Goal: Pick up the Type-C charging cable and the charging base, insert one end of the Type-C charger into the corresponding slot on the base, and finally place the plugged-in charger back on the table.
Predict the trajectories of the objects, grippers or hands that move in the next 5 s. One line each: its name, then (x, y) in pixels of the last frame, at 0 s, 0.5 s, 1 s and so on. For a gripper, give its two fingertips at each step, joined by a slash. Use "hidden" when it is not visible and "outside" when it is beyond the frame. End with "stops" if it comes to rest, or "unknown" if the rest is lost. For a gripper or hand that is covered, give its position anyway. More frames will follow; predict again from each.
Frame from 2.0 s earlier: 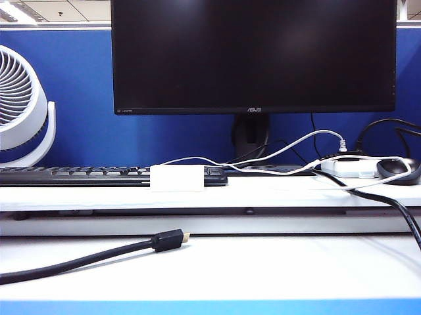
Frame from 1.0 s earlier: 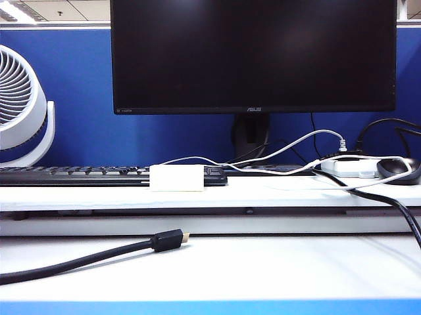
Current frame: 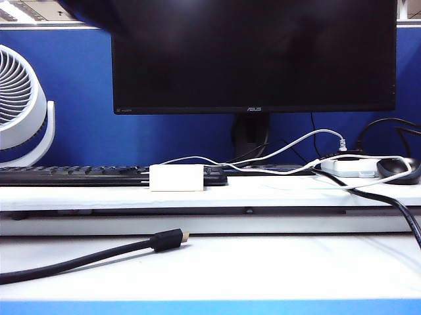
white charging base: (176, 178) (176, 178) (176, 178) (176, 178) (179, 177) (191, 165) (208, 57) hidden hidden hidden hidden
robot's left gripper: (132, 36)/(132, 36) (191, 112)/(191, 120) (189, 159)/(184, 173) (189, 174)/(185, 187) (185, 181)/(183, 192) (198, 175)/(199, 182) (209, 59)/(217, 60) outside outside stops
robot's right gripper: outside outside outside outside outside outside (314, 72)/(315, 72) (251, 146)/(272, 154) (250, 159)/(274, 166) (248, 179)/(271, 185) (251, 183)/(270, 188)

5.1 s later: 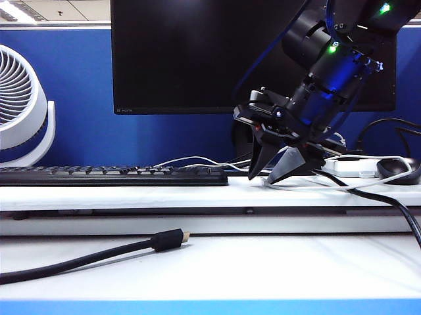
white Type-C cable: (317, 165) (322, 165) (344, 145) (331, 137) (323, 129) (318, 128) (330, 135) (279, 123) (270, 122) (265, 121) (262, 121)
robot's right gripper: (251, 183)/(270, 189) (268, 188)/(269, 189) outside outside outside outside outside outside outside outside outside

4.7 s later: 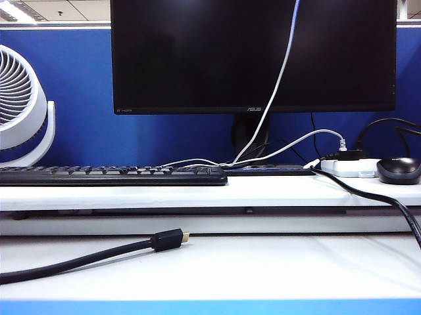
white Type-C cable: (262, 121) (262, 121) (262, 121) (261, 121) (261, 121) (261, 121) (260, 121) (261, 121) (263, 121) (268, 121) (273, 121)
robot's left gripper: outside outside outside outside outside outside outside outside outside outside (231, 110)/(247, 89)

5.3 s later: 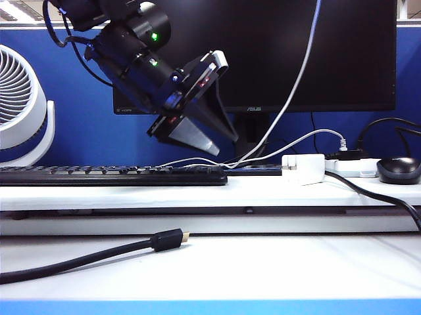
white charging base: (303, 169) (303, 169) (303, 169) (303, 169) (303, 169) (305, 166) (276, 104) (234, 18) hidden hidden hidden
white Type-C cable: (276, 121) (295, 122) (302, 123) (303, 123) (303, 123) (303, 123) (304, 123) (302, 123) (293, 122) (269, 119) (273, 119)
robot's left gripper: (227, 152)/(245, 138) (240, 128)/(261, 111) (281, 131)/(321, 111) (291, 160)/(334, 151) (295, 171)/(337, 170) (312, 168)/(327, 168) (285, 118)/(298, 116) outside outside outside outside

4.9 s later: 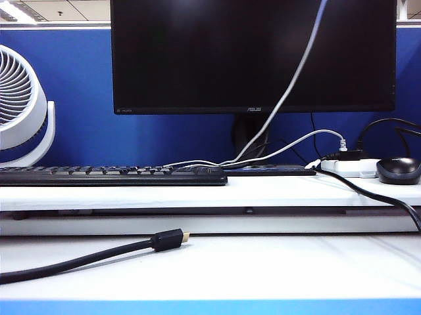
white Type-C cable: (270, 119) (281, 121) (289, 121) (289, 121) (291, 121) (290, 121) (292, 121) (295, 122) (295, 122) (295, 122) (300, 123)

